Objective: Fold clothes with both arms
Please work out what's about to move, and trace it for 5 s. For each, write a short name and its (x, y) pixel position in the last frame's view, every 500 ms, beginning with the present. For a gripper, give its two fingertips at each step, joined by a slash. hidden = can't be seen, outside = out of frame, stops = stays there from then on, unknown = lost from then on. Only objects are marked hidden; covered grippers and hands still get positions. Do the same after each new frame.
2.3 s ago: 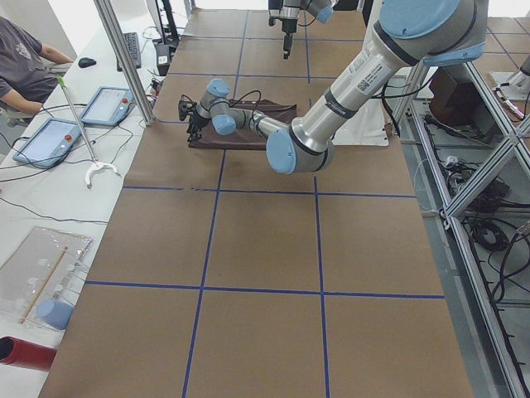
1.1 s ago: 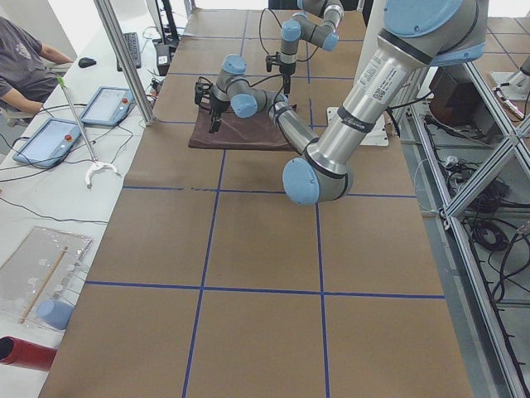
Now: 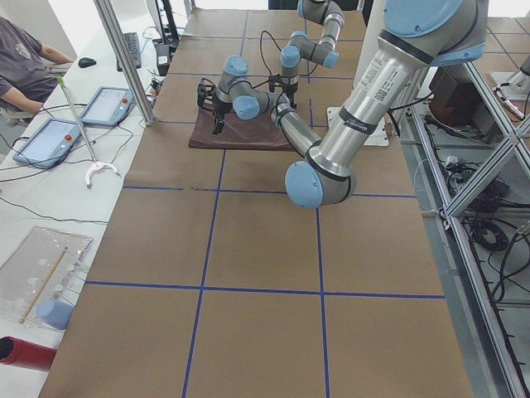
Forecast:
robot's left gripper: (214, 134)/(215, 117) (215, 133)/(215, 117) (215, 133)/(216, 116) (215, 132)/(216, 115) (217, 130)/(218, 113) (217, 130)/(218, 114) (218, 131)/(219, 115) (220, 130)/(220, 113) (253, 130)/(248, 112) (301, 137)/(290, 122) (303, 147)/(293, 134)
robot's right gripper: (291, 112)/(290, 99) (289, 110)/(288, 96) (285, 102)/(284, 89) (279, 92)/(278, 79) (256, 95)/(256, 83) (235, 106)/(236, 93) (233, 104)/(234, 91) (229, 94)/(229, 82) (232, 86)/(233, 76) (251, 80)/(253, 72) (256, 81)/(259, 73)

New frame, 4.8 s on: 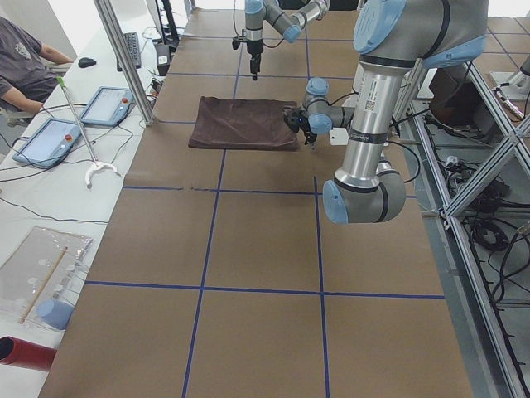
robot's left gripper: (305, 144)/(295, 131) (298, 152)/(288, 139) (296, 154)/(286, 142) (296, 152)/(288, 142) (295, 150)/(290, 144) (293, 144)/(293, 144) (293, 141)/(293, 140) stops
robot's right gripper: (255, 81)/(258, 73) (257, 81)/(259, 74) (257, 82)/(259, 74) (257, 81)/(259, 74) (257, 81)/(259, 74) (258, 82)/(261, 75) (267, 95)/(275, 88) (278, 104)/(288, 96) (285, 107)/(294, 99) (289, 109)/(297, 100) (290, 109)/(297, 102)

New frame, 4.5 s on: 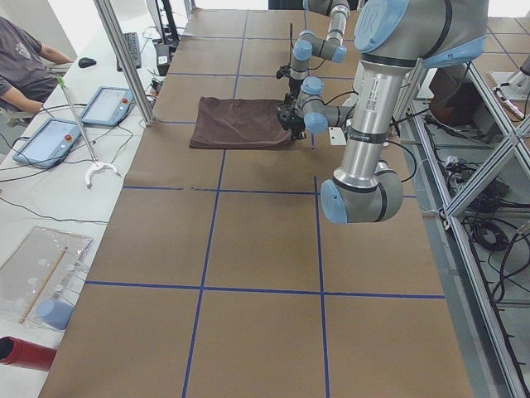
robot's left gripper: (293, 140)/(292, 139) (292, 140)/(292, 139) (292, 139)/(292, 139) (292, 139)/(292, 138) (292, 139)/(292, 138) (294, 134)/(294, 134) (305, 129)/(305, 129) (309, 120)/(308, 119) (266, 116)/(265, 115) (218, 137)/(217, 136) (213, 145)/(208, 132)
robot's right gripper: (289, 109)/(297, 100) (290, 109)/(297, 102) (290, 110)/(296, 103) (290, 110)/(294, 105) (290, 108)/(290, 108) (290, 107)/(291, 106) (304, 104)/(304, 103) (296, 100)/(296, 100) (253, 94)/(254, 93) (219, 102)/(220, 102) (210, 100)/(219, 94)

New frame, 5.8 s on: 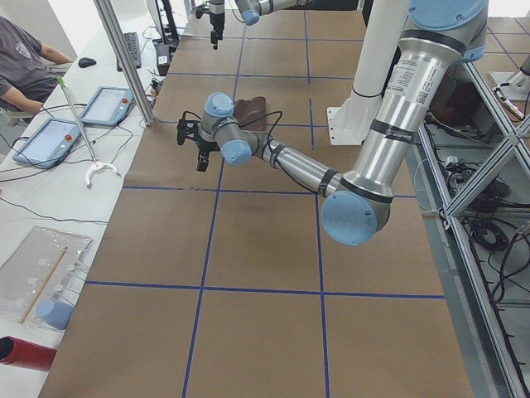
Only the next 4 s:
robot's left gripper: (199, 169)/(201, 149) (198, 208)/(211, 189) (208, 252)/(227, 231) (211, 282)/(228, 258) (220, 293)/(233, 266) (220, 292)/(233, 266) (220, 291)/(234, 265) (224, 290)/(232, 262) (228, 287)/(231, 258)
robot's right gripper: (216, 52)/(221, 43) (247, 12)/(247, 4) (264, 0)/outside (268, 2)/outside (267, 1)/outside (262, 3)/outside (261, 9)/(262, 3) stops

